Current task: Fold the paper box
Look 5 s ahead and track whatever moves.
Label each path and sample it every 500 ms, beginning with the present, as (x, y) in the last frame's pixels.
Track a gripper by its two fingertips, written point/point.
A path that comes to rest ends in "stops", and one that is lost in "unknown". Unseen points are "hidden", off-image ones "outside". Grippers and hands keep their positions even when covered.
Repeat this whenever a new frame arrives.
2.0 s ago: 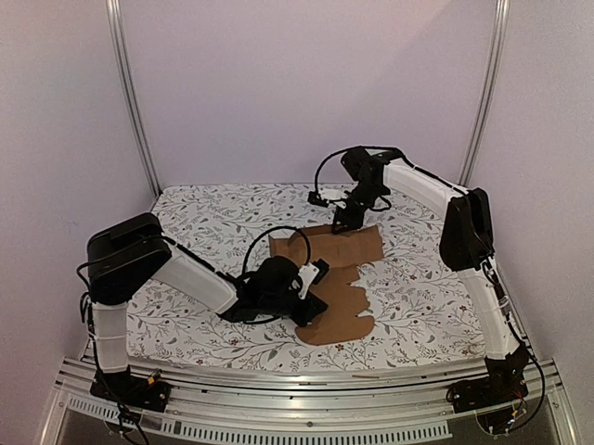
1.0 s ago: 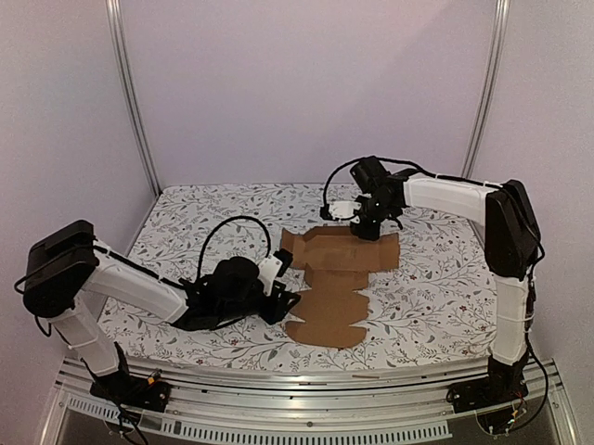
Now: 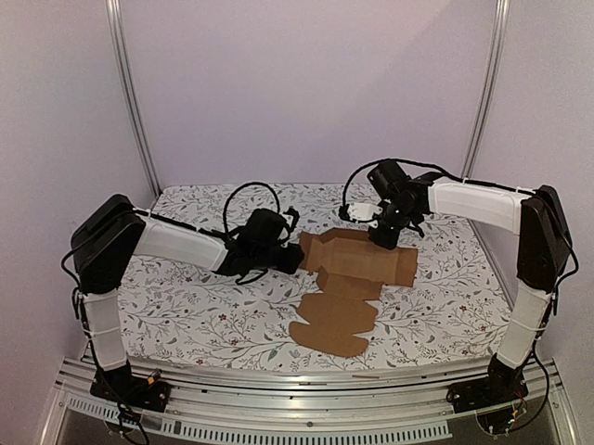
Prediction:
brown cardboard box blank: (347, 286) (351, 286) (355, 286) (354, 285) (352, 284) (351, 281) (346, 278) (345, 282) (347, 292) (346, 308) (337, 266)
robot's left gripper: (291, 253)/(302, 256) (307, 256)/(307, 256) (307, 256)/(307, 256) (304, 257)/(305, 257) (302, 252)/(303, 252) (296, 251)/(304, 255) (258, 251)/(273, 257) (245, 265)/(261, 269) (271, 262)/(285, 268) (291, 274)/(301, 282) (264, 268)/(274, 273)
robot's right gripper: (374, 237)/(374, 237) (370, 239)/(373, 229) (367, 246)/(368, 243) (368, 218)/(374, 200) (367, 243)/(370, 231) (370, 232)/(370, 232) (354, 212)/(354, 211) (338, 226)/(338, 225) (349, 245)/(349, 245) (348, 264)/(348, 264) (345, 220)/(345, 219)

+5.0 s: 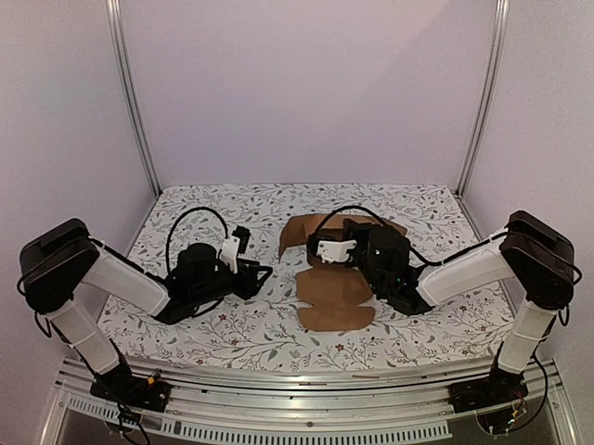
brown cardboard box blank: (337, 266) (332, 267) (339, 279) (340, 284) (341, 286) (343, 286) (344, 288) (343, 289) (343, 289) (346, 291) (349, 294)
robot's left gripper: (261, 266)/(272, 271) (314, 293)/(316, 294) (315, 294)/(316, 295) (301, 294)/(309, 299) (246, 258)/(263, 264) (285, 262)/(299, 273) (292, 267)/(305, 280) (271, 244)/(286, 255) (266, 230)/(281, 236) (301, 256)/(311, 271) (294, 281)/(303, 296)
robot's right gripper: (346, 221)/(346, 221) (338, 223)/(338, 222) (342, 242)/(342, 242) (344, 245)/(344, 244) (345, 246)/(345, 245) (346, 249)/(346, 248) stops

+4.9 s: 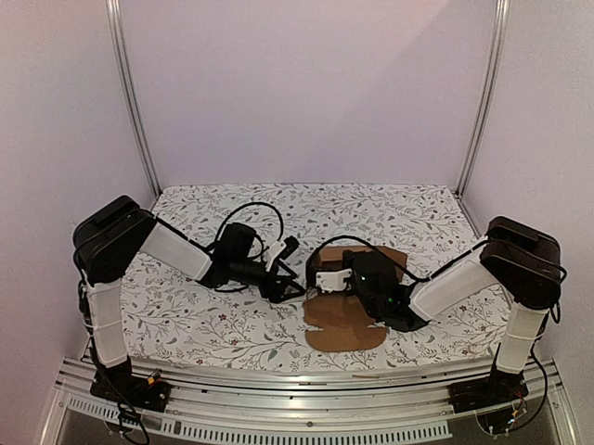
brown cardboard box blank: (349, 294) (352, 298) (352, 297) (352, 294) (348, 294) (343, 294) (340, 294) (339, 296) (339, 297) (337, 296) (336, 302)
robot's left gripper: (296, 278)/(304, 293) (307, 268)/(317, 289) (311, 266)/(324, 283) (321, 267)/(330, 277) (324, 264)/(330, 269) (324, 258)/(326, 259) (326, 262)/(328, 263) (325, 263)/(330, 267) (329, 260)/(334, 265) (336, 259)/(339, 262) (344, 264)/(347, 268)
robot's right gripper: (346, 252)/(346, 252) (348, 254)/(348, 254) (348, 254)/(348, 253) (351, 254)/(351, 254) (354, 254)/(354, 253) (346, 254)/(347, 247) (363, 231)/(375, 208) (346, 253)/(361, 248) (341, 257)/(351, 257) (345, 255)/(354, 258) (349, 260)/(358, 262)

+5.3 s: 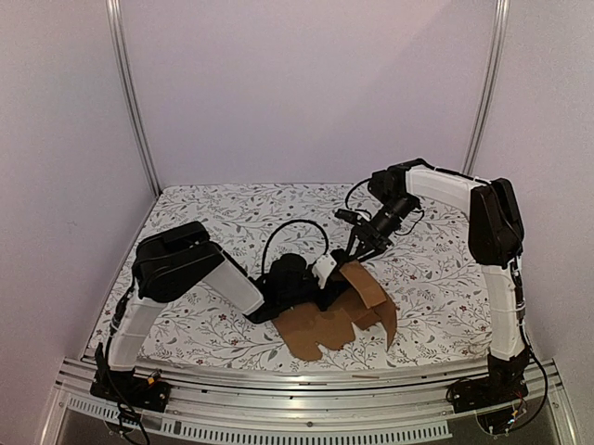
robot's left gripper: (345, 277)/(351, 284) (346, 278)/(351, 284) (348, 277)/(349, 279) (338, 276)/(342, 280) (334, 274)/(342, 280) (333, 267)/(339, 272) (336, 264)/(340, 268) (332, 270)/(337, 273) (332, 271)/(333, 271) (327, 270)/(328, 270) (322, 270)/(325, 271)
robot's right gripper: (347, 260)/(355, 262) (348, 261)/(355, 263) (348, 262)/(357, 264) (359, 262)/(367, 265) (359, 265)/(367, 268) (359, 266)/(367, 269) (354, 267)/(361, 272) (348, 270)/(355, 275) (345, 271)/(351, 276) (340, 268)/(345, 274) (339, 269)/(344, 275)

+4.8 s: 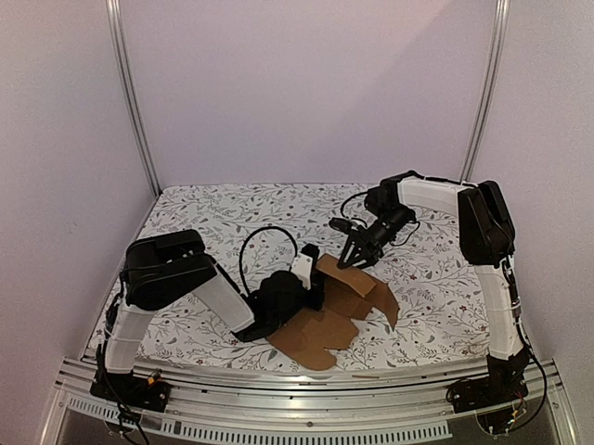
robot's left gripper: (324, 271)/(326, 272) (324, 267)/(328, 269) (318, 275)/(326, 280) (321, 273)/(328, 277) (326, 267)/(331, 270) (327, 268)/(332, 271) (329, 271)/(332, 273) (329, 269)/(330, 269) (314, 273)/(326, 280) (324, 264)/(337, 271) (309, 277)/(327, 290)
robot's right gripper: (340, 268)/(345, 273) (339, 272)/(344, 277) (340, 273)/(346, 278) (341, 275)/(347, 279) (341, 275)/(347, 279) (342, 275)/(347, 279) (342, 275)/(348, 279) (340, 274)/(346, 278) (346, 260)/(351, 264) (354, 269)/(359, 274) (357, 269)/(363, 273)

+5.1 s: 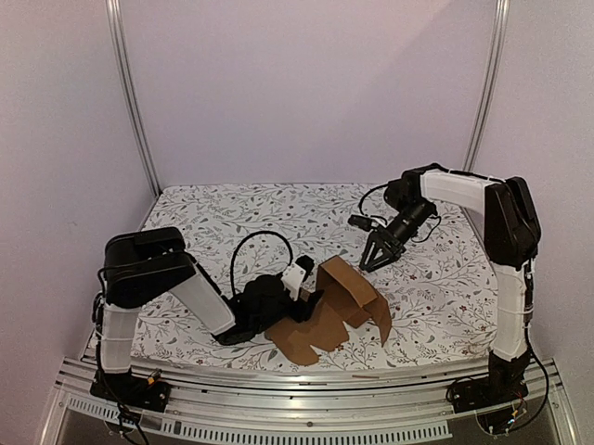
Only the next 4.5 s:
brown cardboard box blank: (329, 310) (329, 310) (329, 310) (317, 315) (316, 316) (308, 314) (297, 310) (289, 304) stops
robot's left gripper: (303, 277)/(323, 292) (314, 239)/(340, 266) (315, 248)/(338, 265) (269, 279)/(293, 293) (285, 283)/(300, 301) (304, 283)/(308, 287) (288, 280)/(289, 281) (271, 276)/(272, 276) stops
robot's right gripper: (363, 268)/(369, 271) (411, 299)/(419, 292) (399, 318)/(407, 306) (342, 270)/(351, 262) (371, 271)/(380, 262) (391, 285)/(399, 275) (393, 289)/(402, 277) (355, 276)/(363, 264) (338, 294)/(343, 281) (337, 299)/(342, 284)

